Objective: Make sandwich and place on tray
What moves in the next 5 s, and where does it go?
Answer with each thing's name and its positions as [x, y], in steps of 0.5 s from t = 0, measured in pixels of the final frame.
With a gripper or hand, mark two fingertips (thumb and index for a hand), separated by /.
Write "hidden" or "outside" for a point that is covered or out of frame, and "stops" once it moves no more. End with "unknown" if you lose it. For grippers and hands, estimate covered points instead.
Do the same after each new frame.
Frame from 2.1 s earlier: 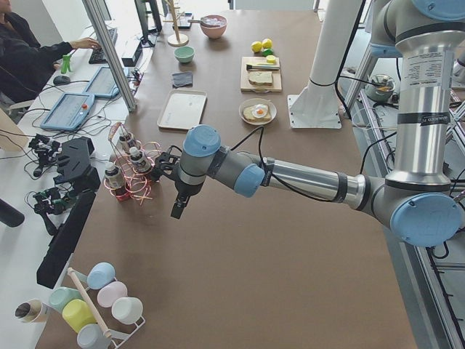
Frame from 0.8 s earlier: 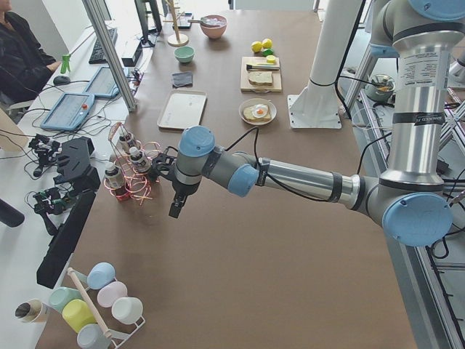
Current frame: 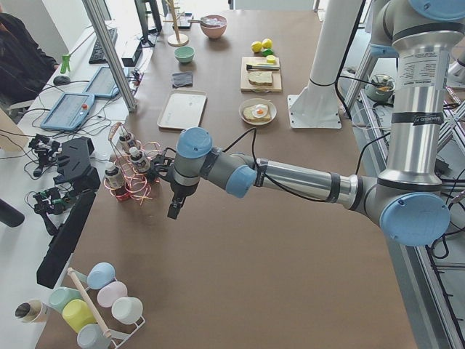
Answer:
robot's left gripper: [174, 216]/[184, 194] [174, 219]/[184, 197] [174, 220]/[184, 198] [173, 218]/[183, 196] [173, 219]/[183, 197] [172, 218]/[182, 196] [172, 218]/[182, 196] [172, 216]/[182, 194] [167, 191]/[176, 170] [179, 154]/[183, 135] [195, 139]/[197, 120]
robot's right gripper: [230, 4]/outside [230, 4]/outside [229, 3]/outside [229, 4]/outside [229, 4]/outside [229, 5]/outside [229, 5]/outside [228, 5]/outside [223, 9]/[222, 3] [216, 18]/[215, 14] [218, 38]/[218, 34]

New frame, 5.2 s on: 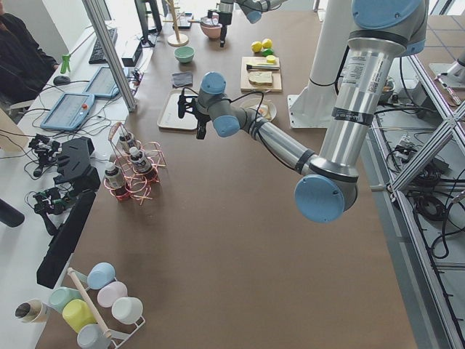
plain bread slice: [260, 78] [260, 78] [260, 78] [260, 78] [260, 78] [260, 78] [260, 78] [260, 79] [260, 79] [259, 80] [258, 89]
robot's right gripper: [221, 46]/[222, 43] [236, 64]/[237, 59] [251, 72]/[251, 67] [257, 75]/[256, 71] [259, 75]/[258, 71] [259, 76]/[259, 71] [259, 77]/[258, 72] [258, 77]/[258, 73] [258, 75]/[258, 75] [258, 74]/[258, 74] [256, 80]/[256, 80]

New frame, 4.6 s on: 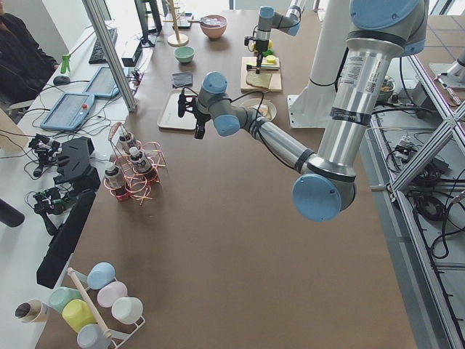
plain bread slice: [259, 80] [258, 91] [257, 101] [257, 107] [257, 108] [257, 108] [257, 108] hidden hidden hidden [257, 108]
robot's left gripper: [196, 138]/[197, 120] [197, 139]/[197, 121] [196, 140]/[197, 122] [196, 142]/[196, 124] [196, 142]/[196, 125] [197, 142]/[198, 124] [204, 136]/[204, 119] [224, 128]/[224, 113] [240, 127]/[239, 116] [248, 128]/[248, 119] [253, 127]/[252, 120]
robot's right gripper: [257, 74]/[258, 74] [256, 83]/[256, 83] [255, 98]/[255, 98] [255, 105]/[255, 104] [256, 105]/[256, 105] [254, 101]/[254, 99] [244, 91]/[244, 90] [229, 79]/[231, 78] [224, 73]/[227, 72] [221, 71]/[225, 70] [220, 71]/[224, 70]

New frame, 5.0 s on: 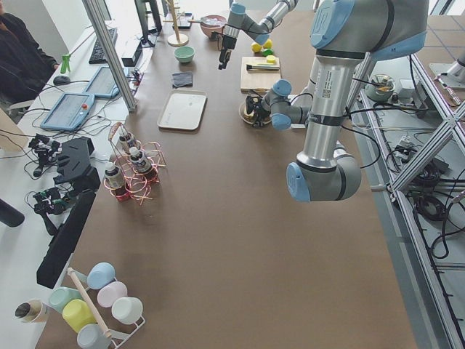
plain bread slice: [257, 108] [257, 108] [256, 108] [254, 107] [242, 102] [223, 98] [198, 100] [180, 102] [182, 104] stops
round white plate: [258, 111] [258, 111] [257, 111] [254, 109] [242, 105] [223, 100] [198, 102] [181, 105] [183, 106] stops
bread slice with fried egg: [257, 113] [257, 113] [256, 112] [254, 111] [242, 107] [223, 101] [198, 104] [181, 106] [183, 107] stops
robot's left gripper: [253, 127]/[252, 120] [255, 128]/[255, 122] [257, 126]/[257, 125] [256, 123]/[256, 123] [244, 118]/[243, 118] [218, 109]/[218, 109] [195, 113]/[195, 113] [188, 115]/[188, 115] [191, 117]/[190, 116] [190, 124]/[187, 117] [191, 126]/[187, 116]

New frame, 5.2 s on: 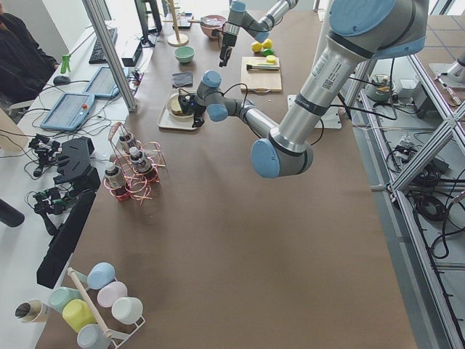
human hand: outside outside outside outside outside outside outside outside outside [61, 41]/[66, 44] [75, 40]/[82, 42]
robot's left gripper: [193, 127]/[189, 116] [200, 133]/[198, 118] [193, 153]/[195, 136] [182, 182]/[188, 162] [181, 219]/[190, 194] [202, 242]/[207, 215] [205, 249]/[209, 221] [207, 250]/[211, 222] [205, 247]/[209, 219] stops
robot's right gripper: [221, 68]/[225, 67] [218, 61]/[222, 59] [214, 46]/[215, 40] [218, 20]/[217, 12] [228, 2]/outside [231, 1]/outside [230, 0]/outside stops

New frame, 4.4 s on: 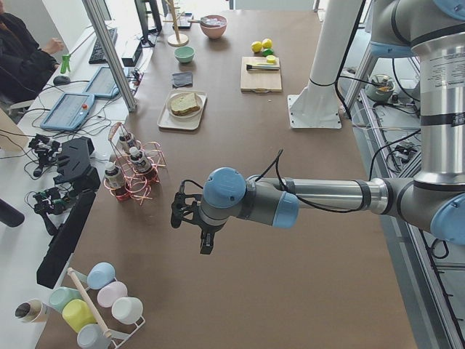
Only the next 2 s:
human hand: [59, 41]/[64, 44] [73, 40]/[79, 42] [87, 39]/[95, 40] stops

